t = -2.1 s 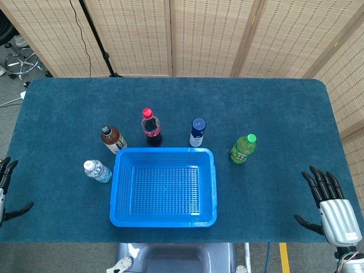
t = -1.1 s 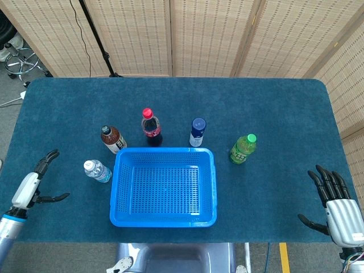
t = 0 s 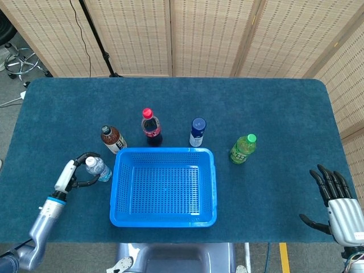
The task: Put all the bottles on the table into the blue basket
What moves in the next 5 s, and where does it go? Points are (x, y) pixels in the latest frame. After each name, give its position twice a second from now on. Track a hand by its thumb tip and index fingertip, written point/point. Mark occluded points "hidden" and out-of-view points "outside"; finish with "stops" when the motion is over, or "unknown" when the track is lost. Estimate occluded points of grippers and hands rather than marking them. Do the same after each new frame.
clear water bottle with white cap: (99, 169) (95, 169) (120, 183) (148, 199) (148, 198) (149, 192) (145, 193) (146, 193) stops
brown tea bottle: (114, 140) (114, 140) (114, 140) (114, 140) (114, 140) (114, 140) (114, 140) (113, 137) (109, 131) (113, 138) (156, 189)
left robot hand: (100, 176)/(100, 156) (94, 178)/(97, 158) (120, 194)/(127, 173) (145, 210)/(154, 180) (118, 201)/(115, 155) (83, 171)/(62, 129) (91, 154)/(73, 121) (108, 144)/(100, 119) (104, 136)/(100, 113) (106, 145)/(105, 120) (149, 199)/(163, 174)
right robot hand: (299, 215)/(310, 171) (297, 216)/(307, 172) (297, 216)/(306, 172) (296, 216)/(305, 171) (295, 217)/(303, 172) (292, 218)/(300, 173) stops

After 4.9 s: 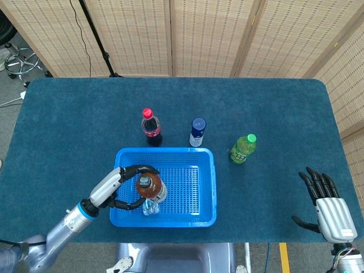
brown tea bottle: (152, 188) (171, 196) (168, 187) stops
green bottle with green cap: (242, 150) (242, 150) (242, 150) (242, 150) (242, 150) (242, 150) (243, 150) (244, 152) (241, 154) (215, 175) (200, 187)
left robot hand: (145, 198)/(159, 173) (166, 203)/(178, 179) (159, 189)/(167, 154) (110, 169)/(112, 133) (65, 168)/(61, 133) (48, 166)/(41, 130) (43, 166)/(35, 130) (43, 167)/(34, 130) (43, 169)/(32, 130) (43, 172)/(30, 131) (44, 177)/(28, 131)
right robot hand: (292, 217)/(299, 172) (292, 216)/(299, 172) (292, 217)/(299, 172) (293, 206)/(302, 162) (284, 178)/(292, 137) (258, 165)/(263, 127) (241, 160)/(245, 128) (239, 153)/(243, 137) (236, 159)/(239, 139) (210, 183)/(211, 161) (193, 195)/(195, 174)

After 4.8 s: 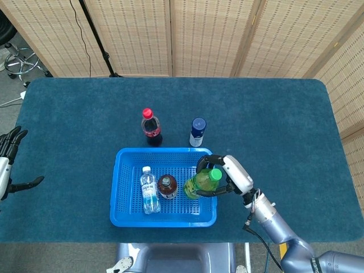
green bottle with green cap: (201, 184) (198, 191) (200, 202) (193, 204) stops
blue and white bottle: (197, 133) (197, 133) (197, 133) (197, 133) (197, 133) (197, 133) (198, 132) (197, 129) (189, 143) (187, 157) (168, 166)
left robot hand: (44, 177)/(28, 131) (44, 177)/(28, 131) (48, 176)/(34, 130) (48, 176)/(34, 130) (47, 177)/(32, 131) (44, 174)/(28, 129) (44, 174)/(27, 129) (45, 174)/(29, 129) (45, 175)/(29, 129) (45, 174)/(30, 128) (53, 169)/(39, 124)
right robot hand: (195, 192)/(197, 171) (191, 198)/(193, 179) (205, 203)/(197, 159) (235, 169)/(236, 124) (215, 148)/(217, 106) (196, 142)/(199, 104) (193, 135)/(195, 113) (194, 129)/(193, 116) (186, 146)/(184, 131) (185, 165)/(180, 147) (208, 174)/(199, 140)

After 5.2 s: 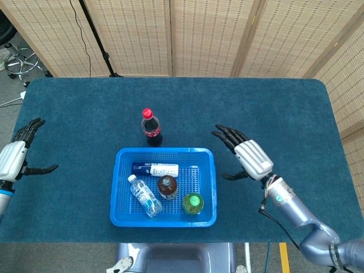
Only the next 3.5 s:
cola bottle with red cap: (152, 128) (152, 128) (152, 128) (151, 126) (150, 120) (144, 117) (143, 142) (155, 154)
left robot hand: (58, 165)/(45, 121) (100, 144)/(92, 101) (131, 143)/(126, 103) (145, 138)/(140, 104) (149, 128)/(144, 104) (145, 125)/(148, 103) (141, 152)/(149, 127) (154, 163)/(163, 139)
right robot hand: (222, 175)/(212, 133) (273, 196)/(275, 154) (278, 194)/(282, 153) stops

